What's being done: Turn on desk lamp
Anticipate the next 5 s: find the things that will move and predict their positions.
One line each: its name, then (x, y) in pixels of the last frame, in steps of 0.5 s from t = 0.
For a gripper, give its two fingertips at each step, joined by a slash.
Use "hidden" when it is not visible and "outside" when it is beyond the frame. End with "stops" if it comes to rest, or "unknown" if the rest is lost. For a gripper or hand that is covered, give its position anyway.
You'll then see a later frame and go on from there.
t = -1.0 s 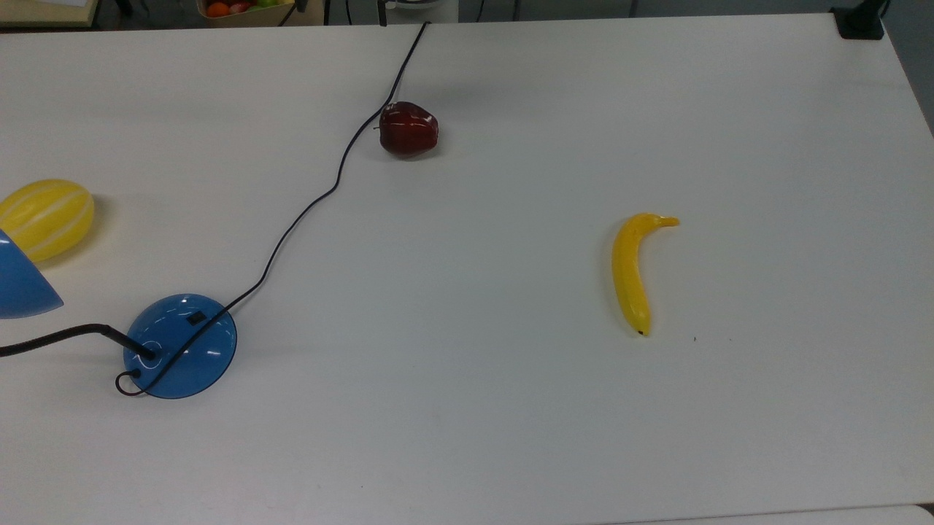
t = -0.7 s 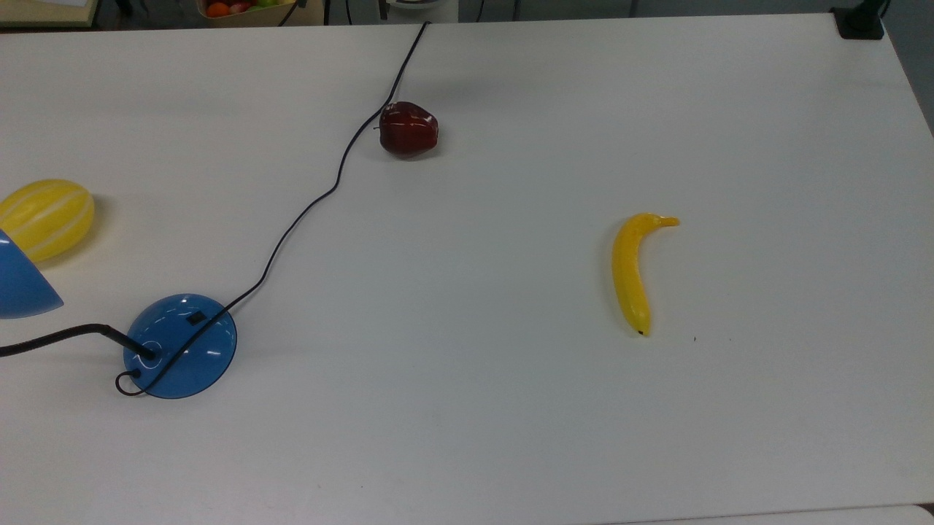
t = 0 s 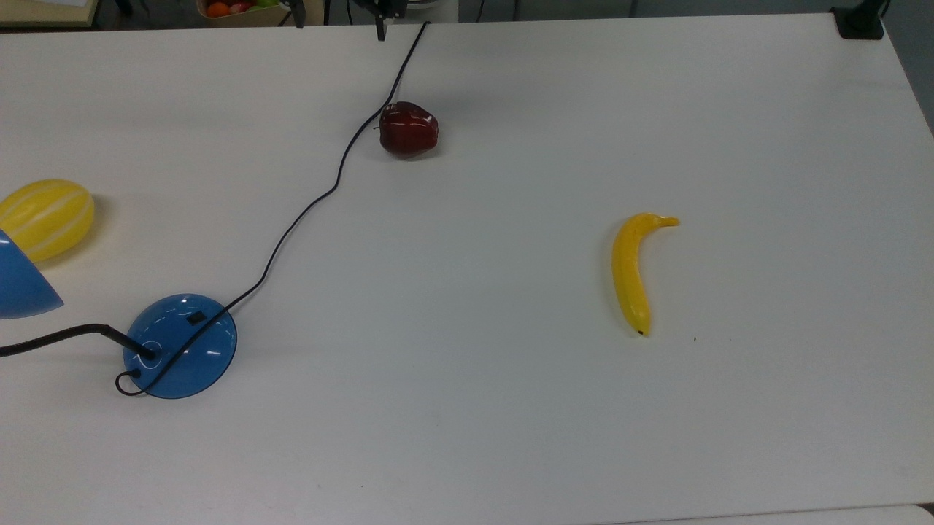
gripper: (302, 25)/(376, 36) (260, 107)/(297, 117) (233, 212)/(233, 213) (206, 272)/(207, 272) (183, 300)/(184, 300) (190, 308)/(190, 309) (188, 315)/(189, 315) (188, 315)/(188, 315) (189, 320)/(190, 320) stops

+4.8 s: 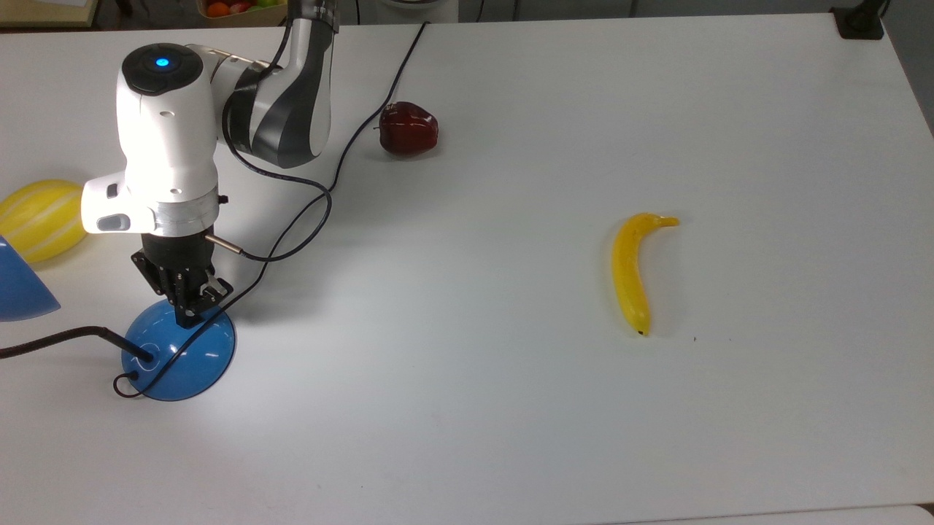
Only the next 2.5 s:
gripper: (187, 322)/(188, 323) (185, 324)/(186, 325) (178, 300)/(179, 300) (265, 181)/(268, 182) (304, 71)/(347, 80) (300, 20)/(373, 25)

